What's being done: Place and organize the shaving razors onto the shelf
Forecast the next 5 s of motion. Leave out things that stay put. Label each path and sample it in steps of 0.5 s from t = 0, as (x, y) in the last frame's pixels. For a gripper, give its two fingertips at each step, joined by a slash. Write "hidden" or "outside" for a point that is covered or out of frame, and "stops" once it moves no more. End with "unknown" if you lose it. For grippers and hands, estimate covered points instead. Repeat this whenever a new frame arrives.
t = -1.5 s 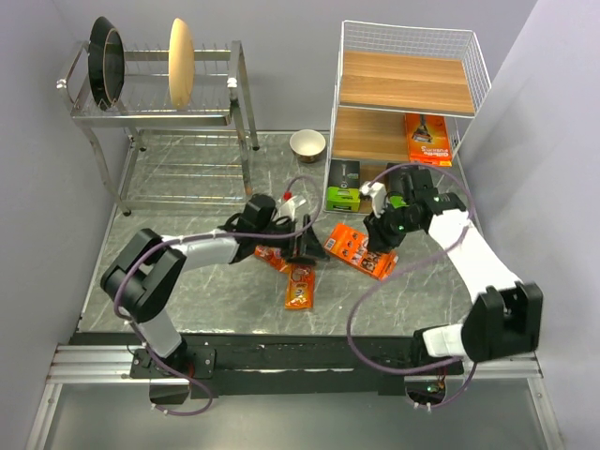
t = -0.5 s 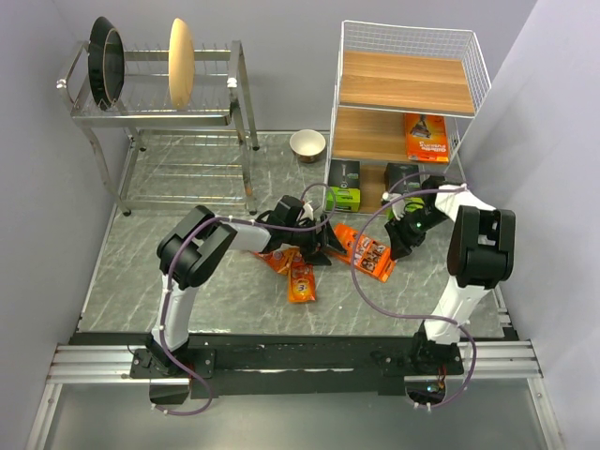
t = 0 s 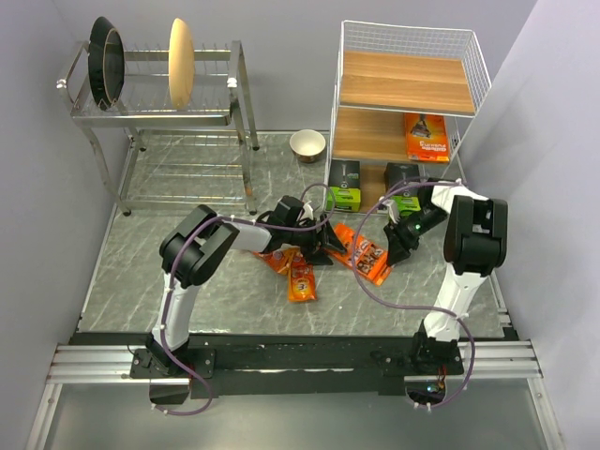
orange Gillette razor box: (361, 253) (356, 249) (351, 245) (341, 233) (345, 230) (343, 235) (337, 240) (340, 227) (350, 200) (355, 176) (359, 161)
orange razor pouch: (301, 274) (298, 281) (295, 289) (295, 290) (292, 289) stops
orange razor pouch: (270, 252) (265, 254) (259, 256) (259, 256) (254, 258) (247, 262) stops
robot's left gripper: (332, 263)/(346, 252) (337, 266)/(347, 255) (340, 267)/(346, 260) (338, 267)/(346, 259) (311, 267)/(325, 252) (325, 262)/(337, 248) (330, 265)/(334, 259) (325, 246)/(327, 245) (332, 228)/(334, 228) (338, 197)/(340, 196) (346, 183)/(348, 182)
robot's right gripper: (387, 265)/(390, 259) (382, 269)/(384, 267) (373, 265)/(374, 264) (343, 254)/(344, 253) (336, 250)/(336, 250) (333, 255)/(333, 255) (325, 259)/(327, 257) (361, 203)/(373, 194) (382, 202)/(398, 197) (368, 217)/(381, 215) (359, 222)/(365, 220)

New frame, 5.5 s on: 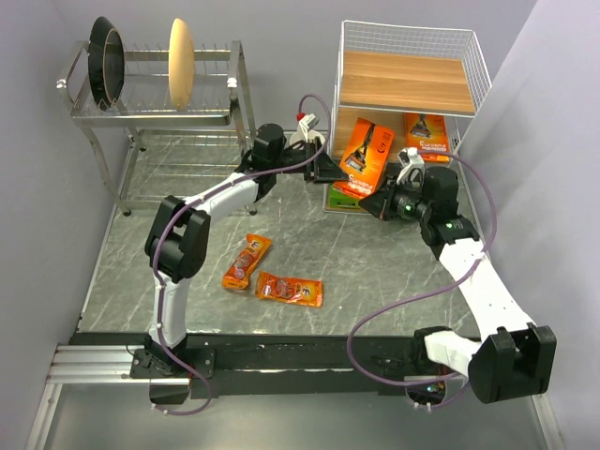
orange Gillette razor box: (364, 158) (364, 155) (364, 152) (362, 148) (359, 141) (356, 135) (354, 131) stops
robot's left gripper: (345, 180)/(348, 177) (345, 175)/(347, 173) (345, 163)/(347, 159) (350, 167)/(352, 160) (345, 178)/(351, 161) (320, 176)/(330, 149) (309, 179)/(319, 153) (308, 182)/(319, 157) (298, 187)/(316, 178) (253, 254)/(279, 251) (264, 246)/(277, 254)
robot's right gripper: (360, 202)/(360, 202) (356, 191)/(356, 191) (357, 201)/(358, 201) (358, 197)/(358, 197) (362, 178)/(362, 178) (354, 173)/(354, 173) (347, 163)/(347, 163) (346, 160)/(348, 160) (341, 232)/(361, 215) (326, 294)/(334, 270) (318, 282)/(327, 262)

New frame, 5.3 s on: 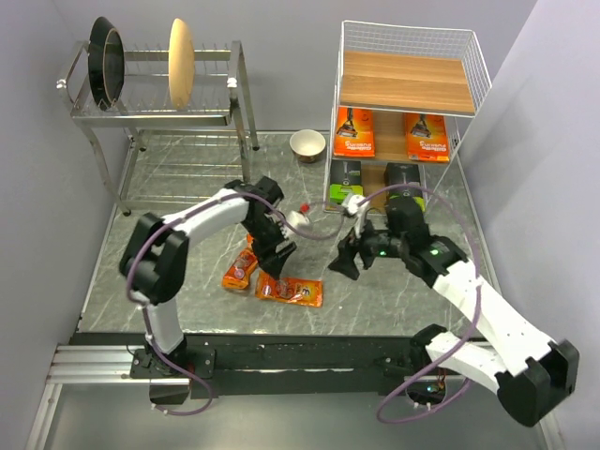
orange razor pouch: (289, 289) (288, 287) (288, 286) (289, 286) (290, 286) (303, 257) (318, 241) (320, 249) (320, 249) (322, 250) (326, 246)
robot's left gripper: (272, 262)/(278, 278) (267, 286)/(268, 294) (271, 290)/(280, 301) (267, 316)/(287, 308) (284, 306)/(293, 299) (296, 282)/(296, 282) (296, 229)/(296, 229) (289, 240)/(303, 248) (288, 241)/(299, 249) (298, 260)/(301, 262) (303, 259)/(303, 259)
robot's right gripper: (329, 265)/(341, 244) (355, 239)/(374, 224) (355, 233)/(374, 219) (352, 247)/(370, 237) (349, 244)/(367, 235) (350, 248)/(368, 239) (356, 238)/(376, 227) (361, 237)/(382, 229) (368, 235)/(389, 228) (367, 236)/(388, 229) (372, 236)/(394, 230)

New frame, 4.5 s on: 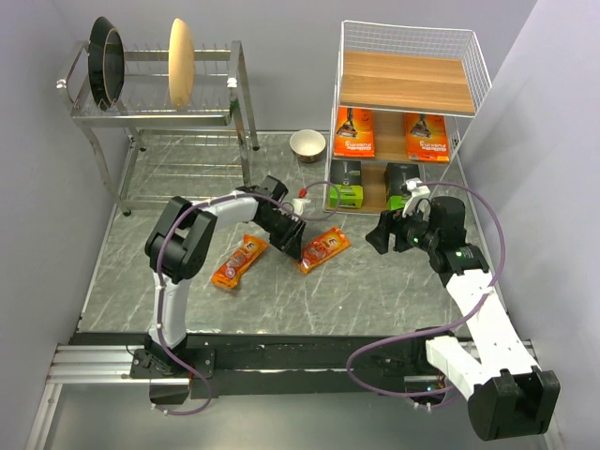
orange razor pouch: (322, 250) (326, 246) (357, 146) (372, 67) (366, 58) (363, 73) (363, 78) stops
robot's left gripper: (297, 258)/(301, 261) (302, 263)/(302, 263) (332, 179)/(332, 179) (360, 97)/(360, 97) (359, 91)/(359, 91) (355, 104)/(359, 100) (352, 108)/(362, 97) (330, 130)/(348, 117) (275, 198)/(292, 219) (228, 248)/(247, 265) (251, 253)/(264, 260)
robot's right gripper: (367, 236)/(388, 229) (371, 236)/(393, 229) (378, 235)/(401, 230) (376, 236)/(399, 233) (376, 233)/(399, 231) (376, 233)/(398, 232) (378, 232)/(400, 231) (378, 235)/(399, 234) (374, 238)/(394, 234) (370, 241)/(390, 237) (366, 241)/(385, 239)

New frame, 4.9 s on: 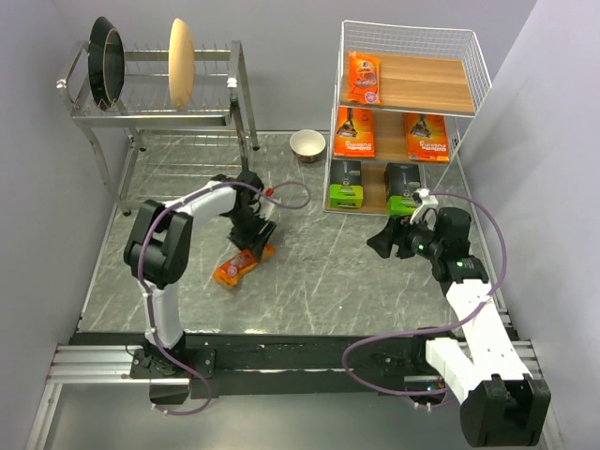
orange razor pouch: (244, 263) (277, 276) (293, 267) (305, 251) (308, 246) (320, 227) (341, 194) (370, 160) (424, 101) (446, 84) (454, 77)
robot's left gripper: (246, 253)/(260, 261) (294, 275)/(297, 275) (298, 260)/(298, 260) (307, 235)/(307, 235) (310, 239)/(310, 239) (302, 225)/(321, 205) (288, 178)/(308, 184) (277, 150)/(302, 162) (286, 164)/(311, 178) (300, 181)/(324, 200) (303, 194)/(327, 215)
robot's right gripper: (368, 241)/(387, 238) (343, 265)/(359, 267) (317, 274)/(333, 276) (306, 268)/(322, 275) (308, 262)/(313, 265) (320, 243)/(320, 243) (349, 222)/(349, 222) (382, 183)/(382, 183) (441, 107)/(441, 108) (451, 101)/(451, 103) (452, 97)/(452, 100)

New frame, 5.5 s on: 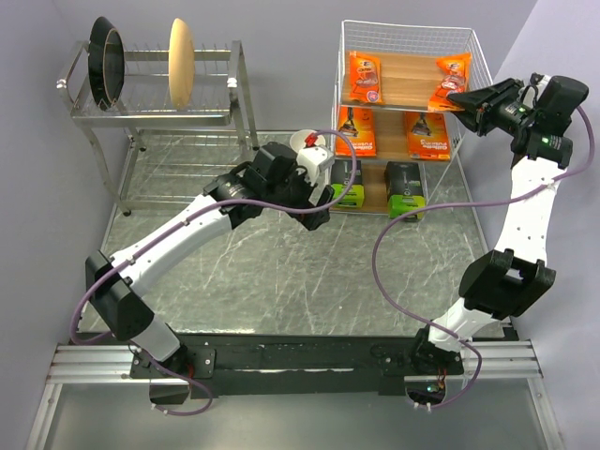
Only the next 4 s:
robot's left gripper: (305, 196)/(329, 217) (306, 197)/(330, 219) (307, 197)/(331, 219) (307, 197)/(331, 219) (308, 197)/(332, 218) (310, 199)/(334, 220) (310, 199)/(334, 221) (303, 192)/(329, 213) (242, 176)/(274, 189)
robot's right gripper: (448, 96)/(447, 104) (450, 93)/(449, 104) (457, 92)/(456, 103) (456, 101)/(455, 110) (457, 101)/(457, 106) (458, 94)/(456, 107) (457, 100)/(456, 114) (441, 128)/(442, 149) (423, 207)/(455, 217)

